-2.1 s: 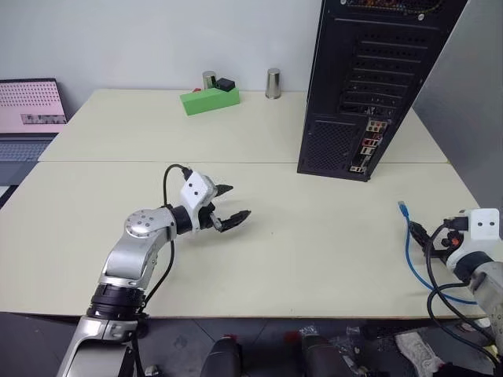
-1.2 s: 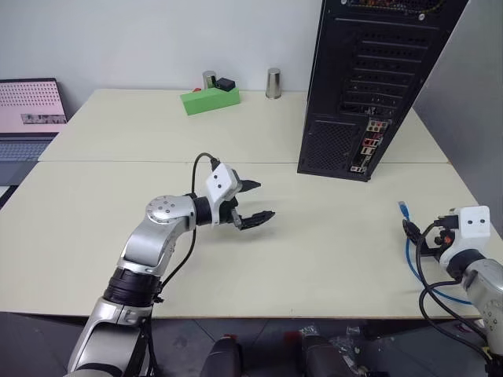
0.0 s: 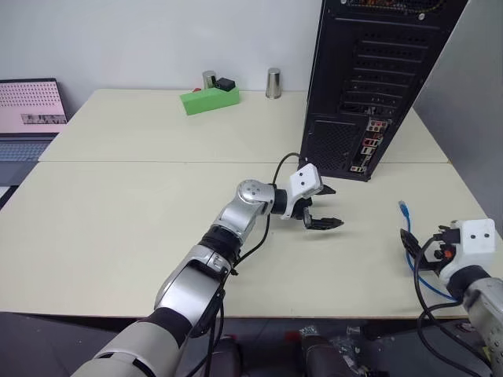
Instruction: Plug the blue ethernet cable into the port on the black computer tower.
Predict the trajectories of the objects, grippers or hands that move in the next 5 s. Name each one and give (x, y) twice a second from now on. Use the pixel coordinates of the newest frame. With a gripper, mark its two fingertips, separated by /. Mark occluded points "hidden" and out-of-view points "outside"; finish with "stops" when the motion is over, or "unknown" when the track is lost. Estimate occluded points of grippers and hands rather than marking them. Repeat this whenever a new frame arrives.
blue ethernet cable: (424, 282) (425, 282) (426, 283) (415, 284) (400, 287) (388, 288) (386, 288) (379, 290) (376, 292) (376, 293) (378, 286)
left gripper: (336, 192)/(343, 223) (340, 192)/(347, 222) (337, 189)/(345, 220) (326, 199)/(330, 224) (310, 210)/(310, 229) (297, 219)/(295, 232) (295, 221)/(294, 230) (290, 224)/(287, 231) (287, 222)/(282, 230) (286, 222)/(282, 231) (287, 208)/(288, 220)
right gripper: (401, 229)/(439, 226) (388, 216)/(417, 209) (402, 219)/(409, 217) (374, 222)/(379, 220) (338, 228)/(341, 225) (310, 235)/(312, 229) (312, 242)/(318, 225) (303, 243)/(312, 224) (281, 241)/(292, 229) (284, 237)/(291, 230) (300, 221)/(305, 216)

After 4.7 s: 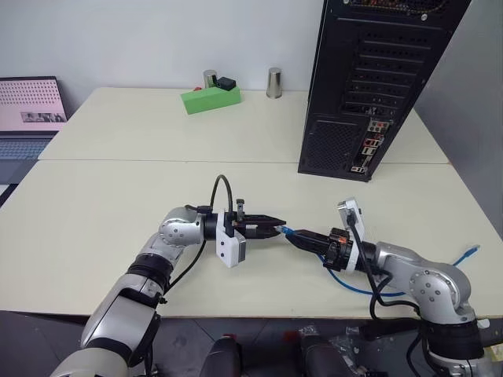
blue ethernet cable: (376, 294) (380, 281) (384, 269) (389, 259) (391, 256) (391, 253) stops
left gripper: (286, 222)/(281, 231) (287, 199)/(292, 212) (288, 175)/(303, 193) (289, 155)/(312, 177) (295, 148)/(315, 173) (296, 146)/(316, 173) (296, 147)/(317, 173) (296, 148)/(317, 173) stops
right gripper: (285, 236)/(291, 231) (309, 210)/(315, 205) (333, 184)/(338, 180) (356, 160)/(361, 157) (365, 153)/(370, 151) (366, 149)/(372, 148) (366, 150)/(371, 148) (365, 151)/(371, 149) (365, 151)/(370, 150) (365, 150)/(370, 148) (364, 147)/(370, 145)

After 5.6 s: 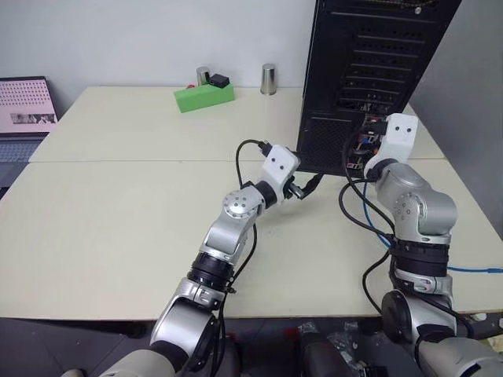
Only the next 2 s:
left gripper: (300, 153)/(323, 174) (302, 155)/(326, 174) (302, 156)/(326, 174) (283, 158)/(305, 180) (262, 161)/(281, 185)
right gripper: (362, 142)/(367, 141) (356, 139)/(362, 137) (351, 138)/(372, 136) (354, 161)/(385, 157) (366, 176)/(403, 170)

